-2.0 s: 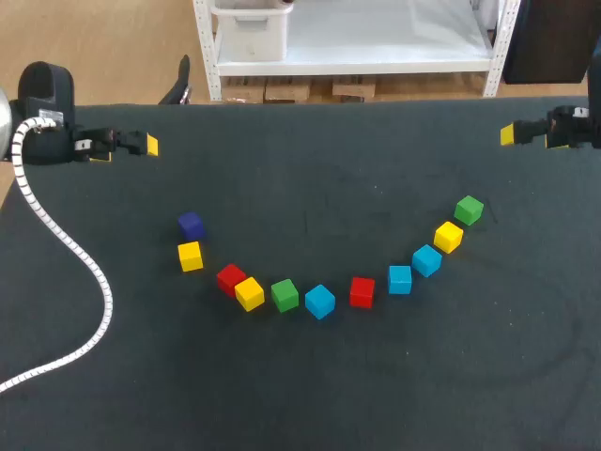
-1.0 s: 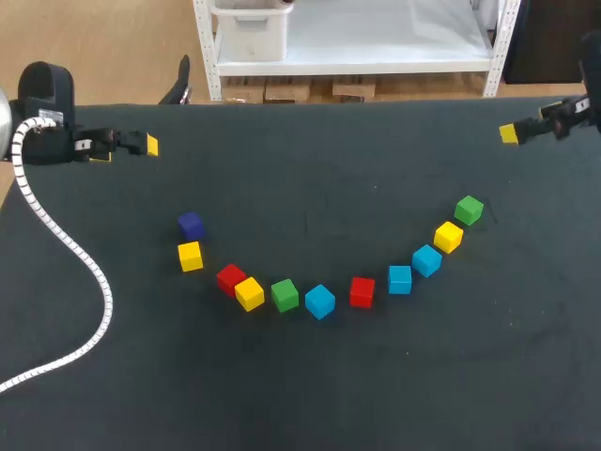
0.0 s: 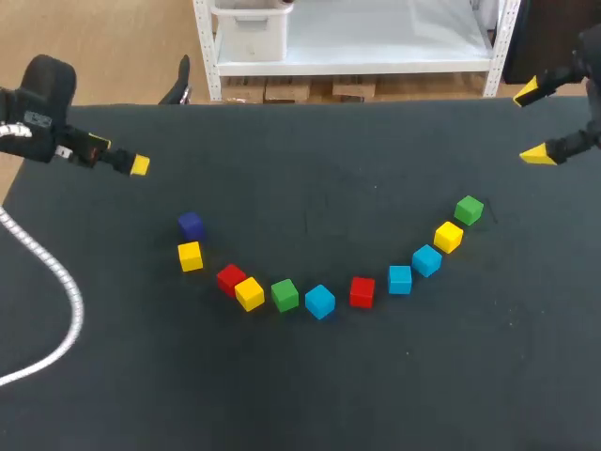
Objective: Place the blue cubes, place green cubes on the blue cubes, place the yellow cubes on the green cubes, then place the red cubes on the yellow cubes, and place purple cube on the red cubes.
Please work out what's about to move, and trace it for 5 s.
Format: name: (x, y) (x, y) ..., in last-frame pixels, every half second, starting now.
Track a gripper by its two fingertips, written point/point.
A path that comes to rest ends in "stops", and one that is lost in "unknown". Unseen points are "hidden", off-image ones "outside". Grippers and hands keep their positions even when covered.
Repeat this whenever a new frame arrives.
robot's left gripper: (106, 149)/(143, 165) (108, 153)/(123, 189) (115, 148)/(122, 182) (129, 154)/(125, 196) (146, 170)/(115, 219) (150, 166)/(122, 215) (143, 166)/(115, 215) stops
robot's right gripper: (524, 155)/(519, 103) (532, 152)/(512, 107) (535, 149)/(508, 110) (535, 147)/(507, 108) (535, 147)/(507, 108) (535, 147)/(507, 108) (535, 147)/(507, 109) (516, 169)/(475, 125) (470, 198)/(440, 157) (434, 245)/(428, 200) (428, 277)/(425, 228)

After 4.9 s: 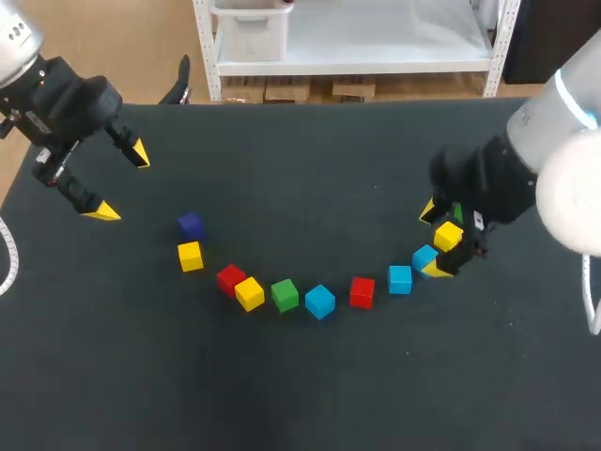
light blue cube: (400, 280) (400, 280) (400, 280) (400, 280) (397, 270) (386, 241) (362, 221) (341, 226) (337, 223) stops
robot's right gripper: (428, 270)/(426, 222) (416, 300)/(412, 252) (403, 303)/(401, 257) (408, 301)/(406, 257) (403, 284)/(402, 269) (395, 244)/(394, 228) (364, 228)/(362, 213) (344, 232)/(343, 217) (340, 230)/(339, 216) stops

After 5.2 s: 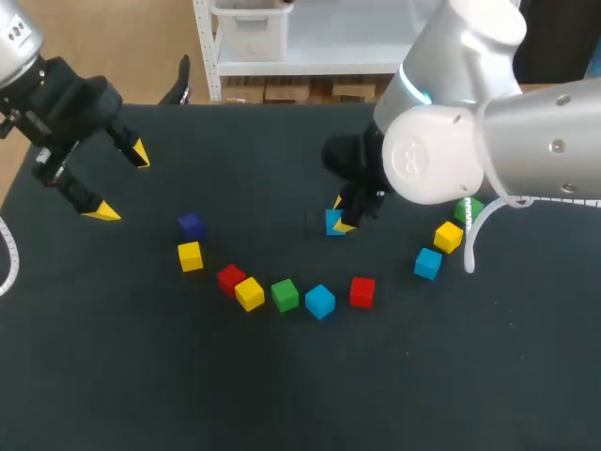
light blue cube: (428, 264) (428, 264) (428, 264) (428, 264) (428, 264) (428, 264) (428, 264) (428, 264) (428, 264) (424, 258) (420, 251)
robot's right gripper: (339, 228)/(339, 215) (339, 229)/(339, 216) (338, 229)/(338, 216) (339, 238)/(338, 208) (362, 231)/(357, 194) (443, 228)/(409, 192) (472, 251)/(419, 219) (473, 265)/(419, 237) (460, 266)/(406, 243) (441, 261)/(418, 252) (433, 256)/(416, 248)

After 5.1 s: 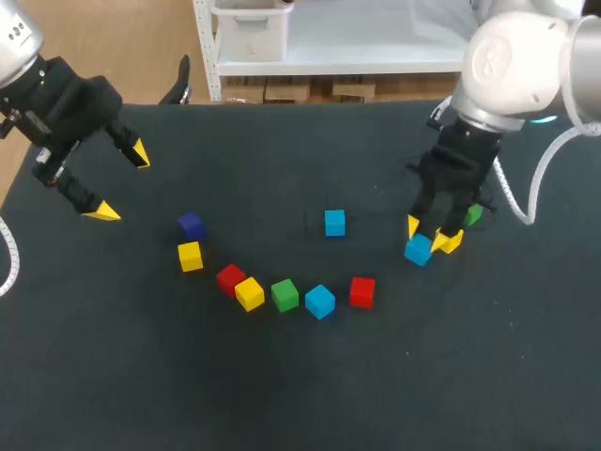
light blue cube: (419, 250) (402, 233) (385, 216) (376, 218) (374, 219) (365, 222) (363, 223) stops
robot's right gripper: (430, 250)/(414, 240) (404, 223)/(395, 211) (391, 220)/(391, 208) (382, 226)/(385, 212) (381, 224)/(381, 210) (371, 227)/(371, 212) (370, 227)/(369, 213) stops

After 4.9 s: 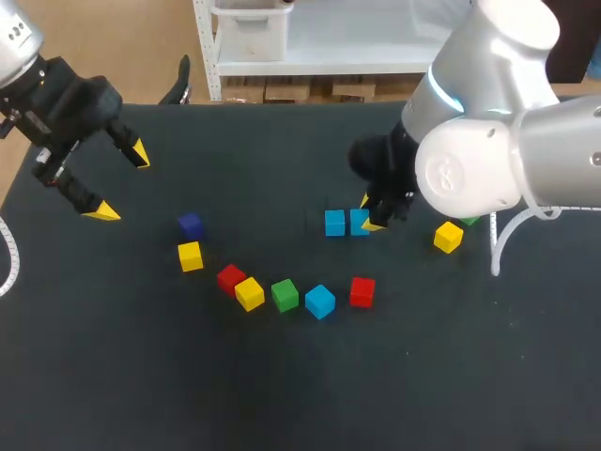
robot's left gripper: (143, 166)/(115, 215) (143, 166)/(115, 215) (143, 166)/(115, 215) (143, 166)/(115, 215) (143, 166)/(115, 215) (181, 178)/(142, 225) (254, 204)/(209, 249) (296, 241)/(249, 283) (334, 267)/(290, 305) (339, 279)/(299, 315) (343, 283)/(304, 318)
robot's right gripper: (367, 227)/(366, 213) (369, 236)/(366, 205) (391, 226)/(386, 186) (436, 215)/(433, 175) (463, 217)/(459, 177) stops

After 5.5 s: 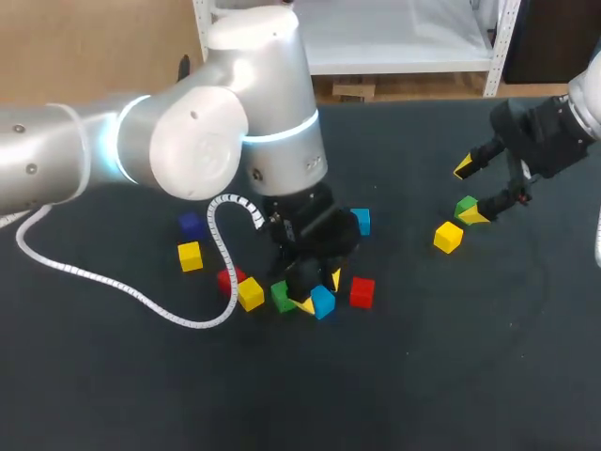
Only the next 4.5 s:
light blue cube: (320, 302) (314, 279) (291, 222) (303, 208) (306, 210) (304, 216) (304, 219) (305, 221) stops
robot's left gripper: (332, 289)/(311, 309) (320, 270)/(308, 282) (294, 212)/(288, 226) (307, 201)/(305, 213) (306, 203)/(304, 215) (299, 210)/(300, 221) (301, 211)/(302, 223) (305, 214)/(306, 226) stops

